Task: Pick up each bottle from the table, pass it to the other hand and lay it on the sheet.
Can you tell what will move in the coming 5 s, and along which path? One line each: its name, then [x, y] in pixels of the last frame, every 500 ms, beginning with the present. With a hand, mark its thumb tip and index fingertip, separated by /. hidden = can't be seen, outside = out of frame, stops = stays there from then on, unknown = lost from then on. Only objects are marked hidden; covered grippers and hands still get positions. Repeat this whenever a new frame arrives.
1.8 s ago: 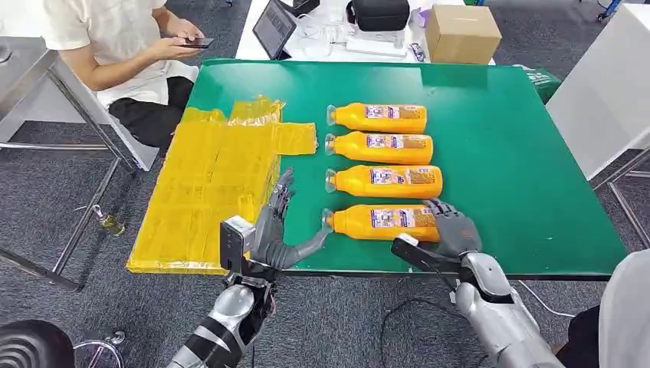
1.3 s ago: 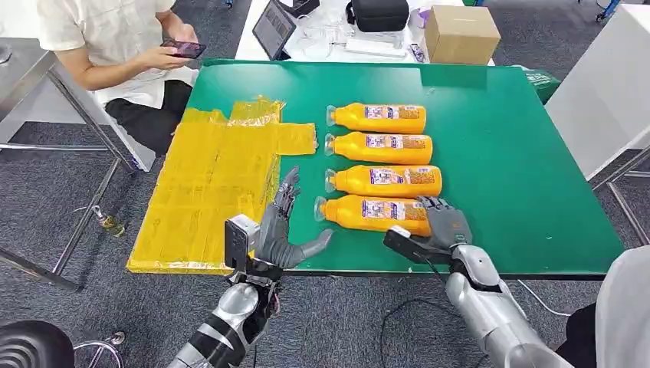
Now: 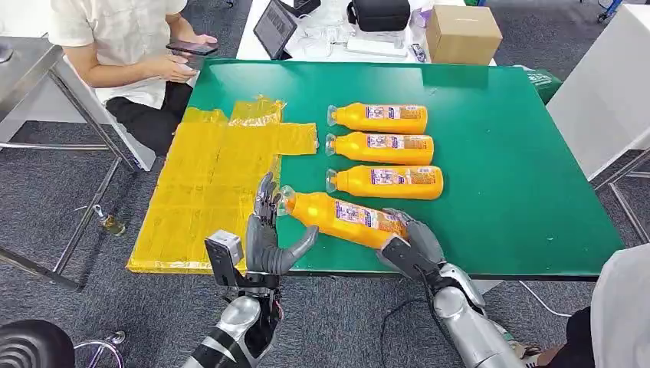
orange detergent bottle: [345, 219] [347, 219] [351, 221] [348, 217] [333, 213] [305, 220] [292, 220] [282, 226] [279, 228] [281, 234] [273, 239]
black smartphone: [191, 47] [209, 29] [232, 5] [252, 3] [261, 4] hidden [55, 29] stops
left robot hand: [315, 229]/[271, 174] [301, 228]/[253, 177] [240, 223]/[176, 190] [227, 226]/[171, 201] [291, 264]/[278, 235] [293, 250]/[279, 229] [280, 241]/[264, 216] [275, 242]/[257, 220] [286, 249]/[265, 220] [299, 255]/[279, 208] [289, 254]/[277, 208]
right robot hand: [379, 253]/[386, 209] [379, 256]/[388, 212] [381, 267]/[394, 221] [376, 263]/[390, 217] [364, 257]/[377, 209] [339, 264]/[349, 215] [323, 268]/[336, 220] [314, 277]/[324, 226] [313, 279]/[322, 228] [315, 284]/[322, 231] [309, 292]/[316, 227]
human hand (seated person) on the left: [188, 59]/[197, 71] [201, 70]/[211, 80] [207, 75]/[216, 83] [207, 74]/[215, 81] [206, 74]/[214, 80] [222, 77]/[230, 84] [261, 86]/[268, 93] [269, 88]/[275, 94] stops
human hand (seated person) on the right: [205, 38]/[216, 41] [213, 19]/[227, 24] [226, 1]/[243, 8] [239, 1]/[248, 5] [247, 1]/[255, 6] [202, 36]/[208, 43] [157, 93]/[152, 100] [154, 113]/[148, 121] [156, 116]/[150, 124] stops

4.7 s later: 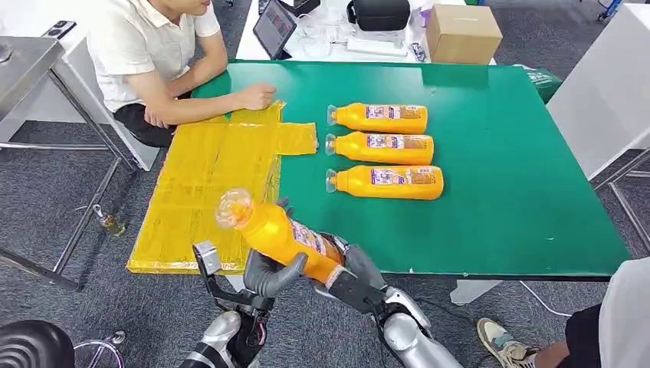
orange detergent bottle: [282, 237] [267, 241] [253, 226] [248, 209] [240, 211] [232, 210] [233, 213] [236, 215] [236, 215] [236, 184] [237, 109]
orange detergent bottle: [386, 182] [386, 182] [386, 182] [386, 182] [386, 182] [386, 182] [386, 182] [388, 195] [391, 213] stops
left robot hand: [304, 256]/[285, 200] [279, 253]/[272, 213] [278, 238]/[248, 212] [254, 230]/[240, 188] [259, 226]/[246, 189] [252, 227]/[243, 185] [261, 226]/[257, 169] [291, 221]/[281, 155] [321, 240]/[302, 168] [344, 257]/[320, 181] [354, 257]/[329, 182]
right robot hand: [316, 287]/[322, 234] [304, 296]/[313, 223] [331, 255]/[377, 192] [449, 204]/[570, 170] [445, 205]/[561, 176] [425, 209]/[522, 179] [415, 214]/[503, 183] [407, 227]/[479, 189] [409, 241]/[446, 194] [422, 246]/[439, 195] [411, 242]/[428, 189]
human hand (seated person) on the left: [269, 87]/[275, 94] [269, 87]/[275, 94] [269, 87]/[275, 94] [269, 87]/[275, 94] [269, 88]/[275, 94] [269, 88]/[275, 95] [283, 97]/[289, 104] [319, 142]/[326, 154] [326, 197]/[339, 203] [288, 174]/[306, 173] [258, 97]/[257, 112]
human hand (seated person) on the right: [158, 118]/[152, 126] [158, 118]/[152, 126] [158, 118]/[152, 126] [158, 118]/[152, 126] [158, 119]/[152, 127] [159, 119]/[153, 127] [164, 119]/[158, 128] [171, 118]/[167, 130] stops
human hand (standing operator): outside outside [646, 140]/[642, 114] [567, 122]/[557, 104] [565, 128]/[549, 111] [568, 128]/[548, 110] outside outside outside outside outside

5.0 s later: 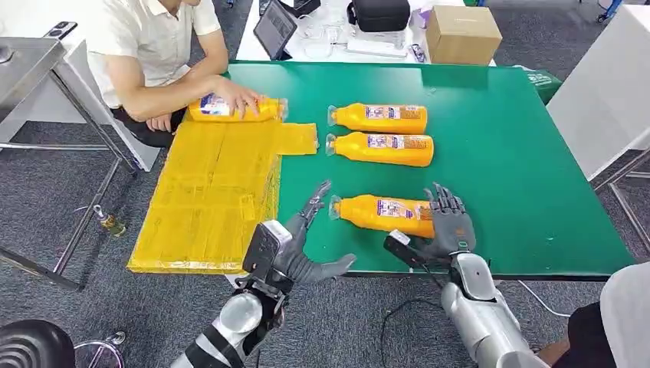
orange detergent bottle: [391, 213] [389, 212] [389, 207] [388, 203] [382, 207] [376, 212] [363, 212] [338, 217] [323, 220] [314, 218] [302, 218]
left robot hand: [354, 257]/[329, 182] [364, 263]/[344, 194] [369, 264]/[353, 196] [370, 265]/[355, 198] [354, 265]/[332, 201] [338, 264]/[309, 205] [340, 272]/[315, 210] [351, 265]/[331, 202] [352, 246]/[328, 185] [340, 239]/[316, 185] [321, 232]/[299, 190]
right robot hand: [411, 242]/[428, 189] [406, 232]/[421, 185] [411, 233]/[420, 191] [412, 237]/[418, 197] [401, 248]/[412, 206] [389, 259]/[407, 214] [373, 263]/[392, 216] [349, 270]/[366, 219] [334, 275]/[353, 225] [329, 278]/[347, 226] [327, 287]/[337, 228]
human hand (seated person) on the left: [258, 97]/[257, 112] [272, 131]/[278, 139] [273, 131]/[279, 138] [274, 130]/[281, 136] stops

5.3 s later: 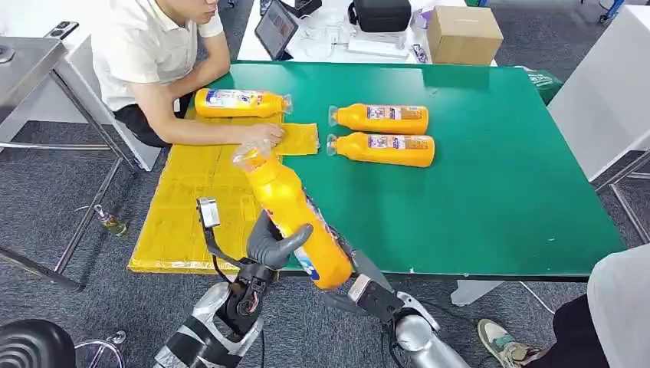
orange detergent bottle: [295, 218] [257, 189] [234, 192] [225, 201] [233, 204] [237, 207] [237, 207] [237, 207] [223, 166] [236, 126] [236, 126]
orange detergent bottle: [382, 148] [382, 148] [382, 148] [382, 148] [382, 148] [383, 150] [387, 173] [392, 209] [388, 210] stops
left robot hand: [310, 228]/[288, 193] [274, 207]/[244, 169] [252, 207]/[237, 170] [245, 214]/[234, 179] [252, 225]/[250, 181] [276, 216]/[271, 168] [307, 225]/[291, 170] [337, 257]/[310, 187] [348, 266]/[324, 194] [361, 271]/[338, 194] [365, 271]/[344, 193]
right robot hand: [325, 292]/[331, 230] [353, 277]/[350, 215] [341, 269]/[361, 201] [332, 268]/[365, 197] [333, 268]/[368, 197] [336, 268]/[373, 198] [354, 268]/[386, 204] [382, 266]/[405, 211] [414, 245]/[427, 193] [406, 237]/[428, 183] [403, 233]/[421, 185]
human hand (seated person) on the left: [276, 127]/[282, 133] [277, 128]/[284, 136] [276, 128]/[284, 135] [276, 128]/[283, 134] [275, 127]/[281, 134] [315, 130]/[320, 141] [341, 152]/[346, 166] [339, 183]/[344, 199] [262, 161]/[269, 177] [270, 115]/[278, 130] [262, 133]/[270, 145]
human hand (standing operator): outside [596, 84]/[582, 59] [562, 97]/[545, 76] [590, 97]/[574, 79] outside outside outside outside outside outside outside

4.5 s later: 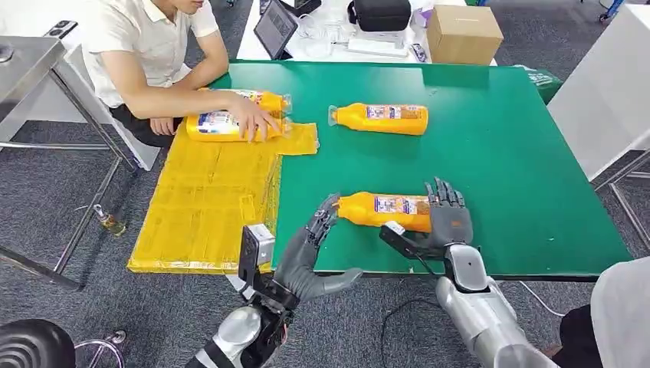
orange detergent bottle: [388, 210] [387, 208] [385, 205] [382, 200] [371, 194] [349, 209] [332, 220] [317, 225] [303, 231] [294, 232] [284, 225]
left robot hand: [361, 271]/[338, 194] [365, 271]/[344, 193] [369, 271]/[351, 192] [371, 269]/[352, 190] [352, 254]/[322, 188] [301, 244]/[260, 203] [310, 245]/[275, 193] [319, 243]/[280, 193] [327, 240]/[285, 193] [321, 242]/[292, 201] [313, 236]/[282, 202]
right robot hand: [406, 237]/[428, 183] [403, 233]/[421, 185] [400, 229]/[415, 187] [397, 225]/[408, 188] [388, 228]/[397, 189] [362, 247]/[370, 204] [347, 258]/[353, 215] [337, 262]/[339, 221] [327, 266]/[325, 227] [319, 266]/[315, 225] [310, 269]/[306, 210]
human hand (seated person) on the left: [270, 115]/[278, 130] [262, 133]/[270, 145] [254, 150]/[262, 160] [246, 165]/[253, 172] [240, 165]/[247, 173] stops

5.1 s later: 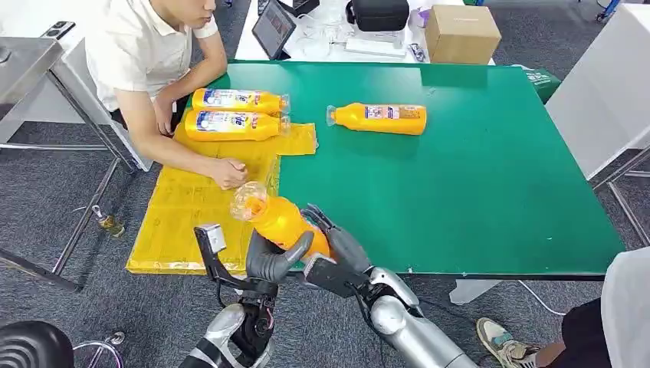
orange detergent bottle: [282, 223] [259, 212] [247, 209] [239, 208] [231, 208] [235, 209] [238, 210] [239, 212] [231, 179] [228, 154] [227, 149]
orange detergent bottle: [379, 118] [379, 118] [379, 118] [379, 118] [379, 118] [379, 118] [382, 151] [385, 208] [381, 219] stops
left robot hand: [311, 234]/[279, 201] [277, 208]/[250, 191] [266, 207]/[245, 188] [260, 214]/[247, 187] [255, 220]/[249, 186] [262, 229]/[266, 179] [295, 203]/[292, 150] [310, 216]/[303, 150] [301, 215]/[264, 159] [312, 231]/[270, 173] [324, 238]/[283, 177]
right robot hand: [308, 269]/[305, 206] [280, 274]/[295, 195] [300, 252]/[346, 176] [332, 224]/[412, 154] [364, 196]/[477, 131] [369, 193]/[485, 129] [366, 197]/[478, 133] [339, 231]/[390, 168] [375, 237]/[404, 180] [417, 243]/[441, 188] [414, 242]/[432, 192]
human hand (seated person) on the left: [240, 163]/[246, 169] [277, 109]/[283, 116] [297, 104]/[308, 107] [314, 111]/[331, 108] [330, 118]/[353, 109] [333, 120]/[358, 109] [333, 151]/[361, 142] [328, 198]/[355, 188] [263, 186]/[290, 183] [222, 183]/[231, 190] [202, 187]/[207, 196]
human hand (standing operator): outside [636, 126]/[620, 104] [625, 120]/[608, 99] [611, 112]/[593, 93] [597, 104]/[578, 87] outside outside outside outside outside outside

